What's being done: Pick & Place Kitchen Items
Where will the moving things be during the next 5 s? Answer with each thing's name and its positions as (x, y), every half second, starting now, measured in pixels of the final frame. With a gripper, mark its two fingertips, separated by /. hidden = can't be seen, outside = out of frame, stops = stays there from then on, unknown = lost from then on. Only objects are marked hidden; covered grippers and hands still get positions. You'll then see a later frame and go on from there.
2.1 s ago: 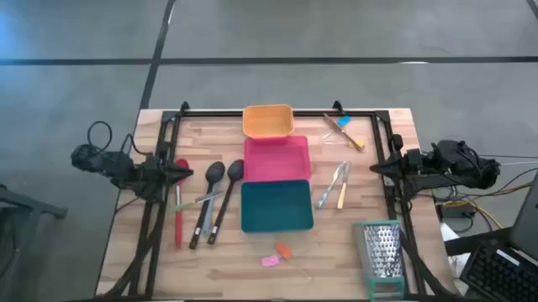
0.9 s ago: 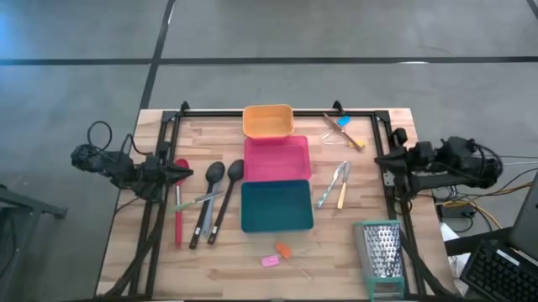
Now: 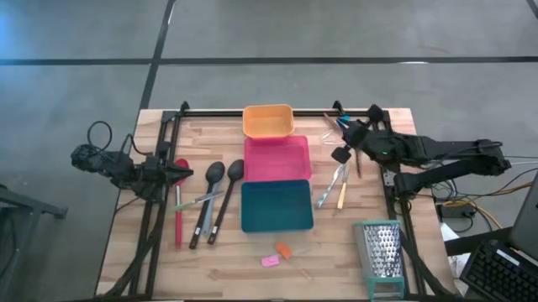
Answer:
robot's right gripper: (337, 120)/(337, 120) (353, 127)/(353, 127) (349, 141)/(351, 138) (347, 139)/(353, 133) (342, 138)/(348, 132) (344, 139)/(348, 135) (343, 137)/(347, 133) (344, 134)/(350, 129) (345, 133)/(350, 130) (345, 135)/(350, 132) (345, 138)/(351, 135)

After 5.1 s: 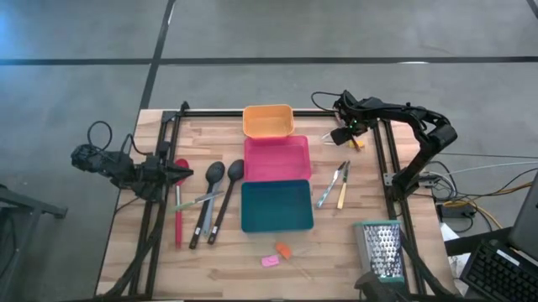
copper table knife: (346, 131) (345, 130) (345, 130) (344, 128) (340, 120) (328, 118) (312, 122) (298, 126) (291, 152) (283, 177) (278, 199)
robot's right gripper: (345, 138)/(352, 135) (346, 138)/(350, 136) (347, 136)/(348, 136) (348, 134)/(349, 133) (340, 126)/(341, 126) (325, 121)/(326, 120) (310, 125)/(311, 124) (297, 128)/(297, 127) (290, 161)/(290, 160) (283, 190)/(283, 188) (283, 199)/(283, 197)

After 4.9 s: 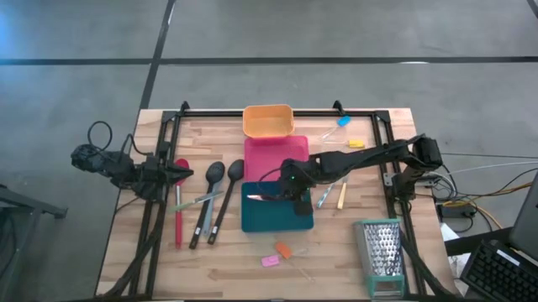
robot's right gripper: (283, 199)/(283, 197) (285, 203)/(284, 202) (283, 202)/(283, 201) (284, 204)/(283, 203) (283, 206)/(281, 201) (282, 207)/(279, 198) (285, 201)/(283, 192) (305, 181)/(305, 174) (332, 146)/(334, 141) (343, 137)/(348, 128) (353, 136)/(361, 126)

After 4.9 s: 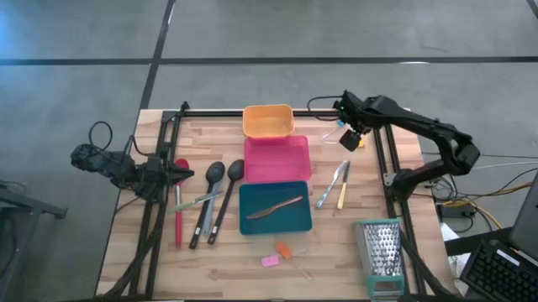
yellow silicone brush with clear handle: (346, 143) (346, 143) (346, 143) (346, 143) (346, 143) (346, 142) (347, 141) (345, 138) (333, 131) hidden hidden
robot's right gripper: (352, 135)/(360, 125) (351, 144)/(357, 135) (352, 148)/(359, 138) (348, 147)/(355, 139) (349, 147)/(357, 140) (349, 149)/(354, 145) (354, 147)/(355, 146) (350, 143)/(350, 143) (330, 130)/(330, 130) (304, 117)/(304, 116) (292, 119)/(292, 118)

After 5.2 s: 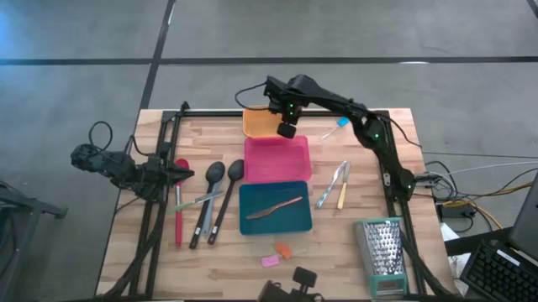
robot's right gripper: (290, 121)/(290, 121) (283, 121)/(283, 120) (276, 123)/(276, 122) (276, 125)/(276, 124) (280, 129)/(280, 129) (281, 131)/(281, 130) (278, 130)/(280, 125) (277, 130)/(279, 124) (289, 137)/(290, 130) (295, 146)/(295, 143) (323, 171)/(323, 170)

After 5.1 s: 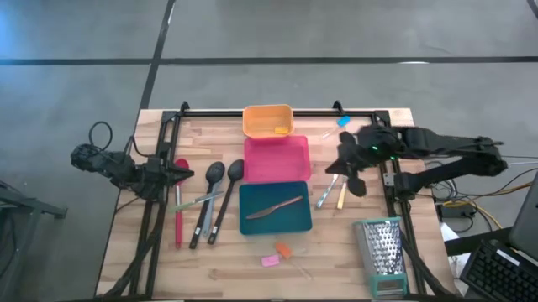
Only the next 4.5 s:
robot's left gripper: (194, 173)/(194, 173) (194, 173)/(194, 173) (194, 172)/(194, 173) (194, 172)/(194, 173) (194, 172)/(194, 173) (194, 170)/(194, 171) (214, 181)/(214, 182) (203, 184)/(204, 186) (189, 193)/(194, 203) (188, 200)/(193, 210)
robot's right gripper: (327, 172)/(327, 172) (345, 174)/(345, 174) (359, 172)/(358, 172) (367, 171)/(367, 171) stops

